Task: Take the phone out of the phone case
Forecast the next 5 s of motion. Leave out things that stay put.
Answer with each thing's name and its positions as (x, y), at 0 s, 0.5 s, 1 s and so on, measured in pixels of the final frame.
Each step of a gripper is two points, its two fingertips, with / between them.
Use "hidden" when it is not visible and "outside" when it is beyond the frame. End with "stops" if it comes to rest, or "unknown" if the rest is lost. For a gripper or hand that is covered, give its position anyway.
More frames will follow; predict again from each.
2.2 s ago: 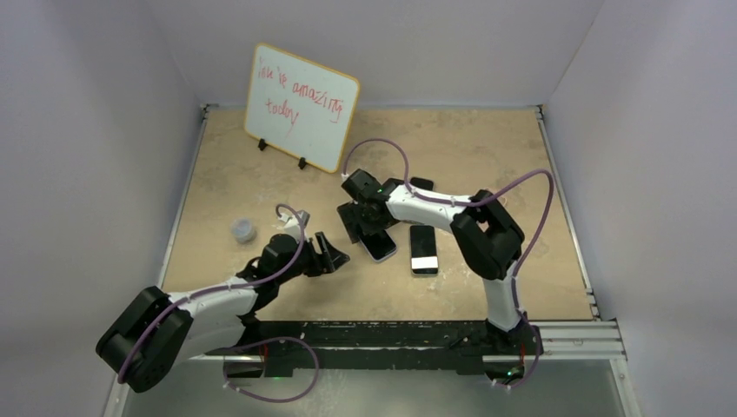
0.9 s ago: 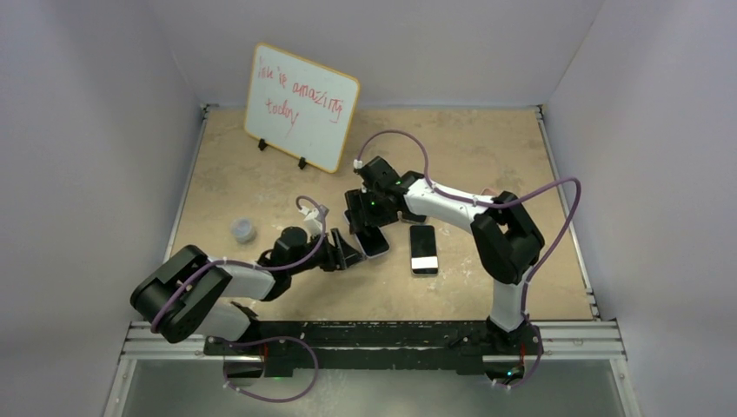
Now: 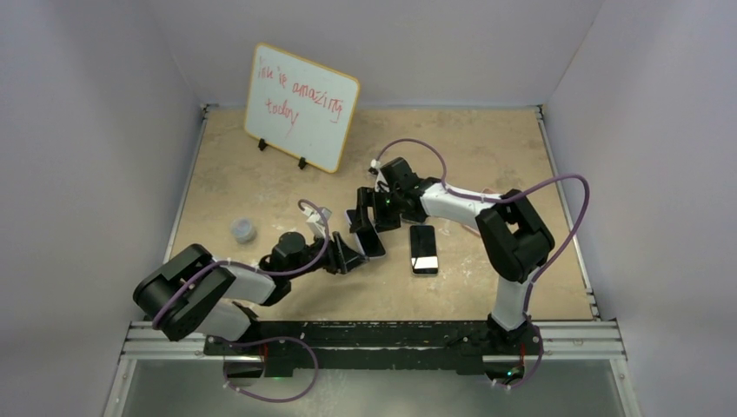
robot's left gripper: (360, 255)/(368, 257) (362, 254)/(369, 255) (366, 255)/(369, 257) (366, 256)/(369, 259) (365, 249)/(368, 252) (368, 254)/(376, 261) (376, 252)/(385, 254) (378, 250)/(384, 250) (379, 249)/(382, 249) (376, 254)/(378, 255) (380, 247)/(380, 248)

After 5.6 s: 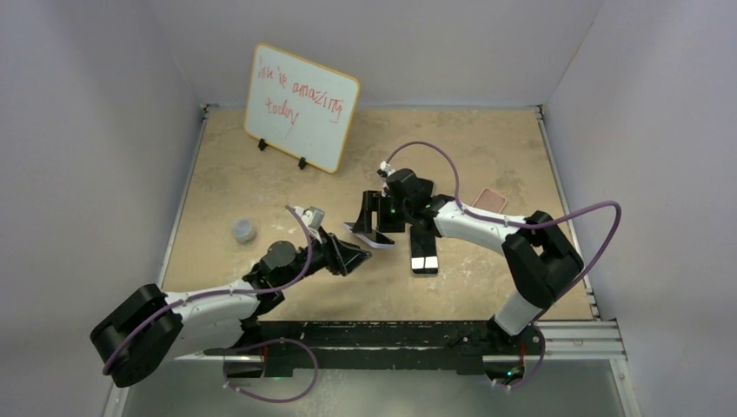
black phone in lavender case: (370, 236) (366, 239) (364, 240) (362, 240) (361, 239) (359, 240) (356, 252) (354, 264) stops
robot's left gripper: (361, 247)/(370, 252) (365, 252)/(375, 254) (369, 247)/(377, 246) (368, 246)/(373, 246) (368, 246)/(372, 246) (365, 249)/(367, 249) (363, 244)/(364, 245) (351, 250)/(357, 253) (343, 264)/(357, 266) (326, 264)/(344, 265) (329, 261)/(345, 261)
robot's right gripper: (355, 229)/(376, 229) (352, 233)/(374, 231) (349, 232)/(371, 232) (347, 231)/(368, 233) (347, 232)/(368, 234) (344, 230)/(362, 234) (339, 234)/(351, 237) (355, 231)/(359, 231) (366, 257)/(380, 254) (363, 265)/(377, 264) (362, 265)/(376, 264)

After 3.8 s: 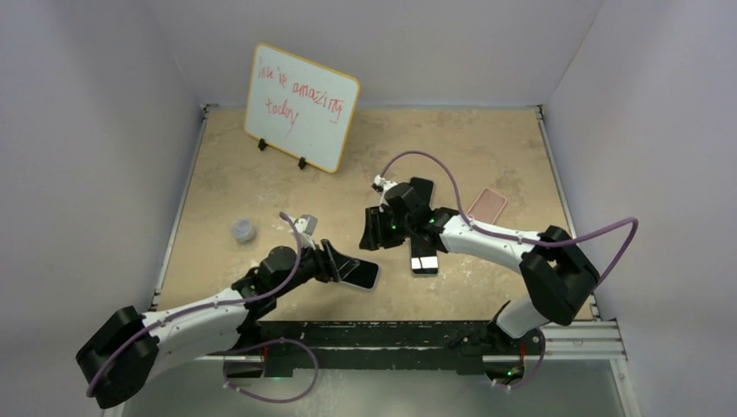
black phone in lavender case: (354, 271) (354, 269) (355, 267) (355, 265) (355, 263) (356, 262) (356, 260) (357, 258) stops
robot's left gripper: (345, 258)/(358, 261) (334, 267)/(351, 269) (324, 261)/(341, 260) (336, 261)/(350, 261) (324, 262)/(341, 262) (302, 259)/(321, 256) (293, 263)/(313, 259) (285, 259)/(304, 253) (296, 250)/(314, 247) (332, 260)/(346, 262) (347, 255)/(358, 261)
robot's right gripper: (361, 245)/(374, 242) (366, 264)/(380, 262) (363, 265)/(376, 264) (359, 261)/(371, 261) (365, 258)/(383, 252) (342, 271)/(363, 247) (340, 281)/(354, 252) (342, 286)/(354, 258) (350, 261)/(367, 246) (364, 240)/(386, 238) (353, 233)/(371, 238)

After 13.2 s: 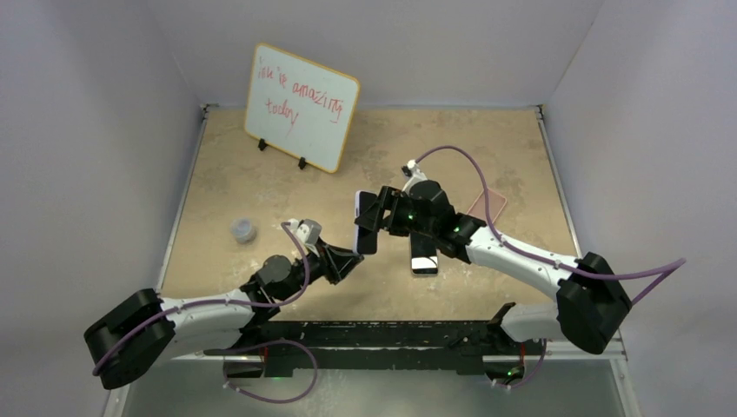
black phone in lavender case: (366, 222) (356, 225) (347, 228) (343, 234) (336, 247) stops
robot's left gripper: (357, 250)/(361, 253) (347, 251)/(357, 258) (339, 251)/(350, 259) (347, 259)/(351, 263) (353, 245)/(357, 249) (327, 241)/(344, 244) (322, 244)/(338, 243) (322, 250)/(338, 248) (329, 253)/(343, 250) (328, 255)/(342, 252) (316, 245)/(333, 242)
robot's right gripper: (355, 223)/(373, 226) (347, 227)/(365, 229) (339, 229)/(358, 229) (335, 235)/(354, 235) (346, 248)/(346, 248) (351, 253)/(362, 251) (348, 257)/(360, 257) (348, 256)/(356, 256) (347, 256)/(356, 257) (346, 256)/(355, 257) (350, 256)/(367, 254)

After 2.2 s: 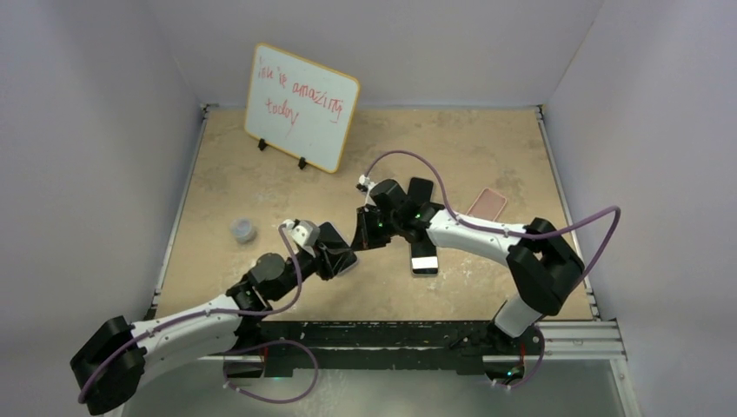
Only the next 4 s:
robot's left gripper: (343, 241)/(351, 248) (323, 236)/(339, 237) (320, 245)/(337, 244) (323, 252)/(339, 250) (331, 253)/(345, 251) (322, 252)/(338, 249) (316, 248)/(334, 244) (321, 257)/(336, 252) (322, 256)/(337, 250)
robot's right gripper: (352, 248)/(352, 247) (352, 259)/(364, 257) (349, 257)/(359, 258) (347, 256)/(356, 257) (347, 256)/(355, 257) (346, 256)/(358, 256) (348, 256)/(365, 254) (337, 256)/(352, 256) (339, 260)/(348, 262)

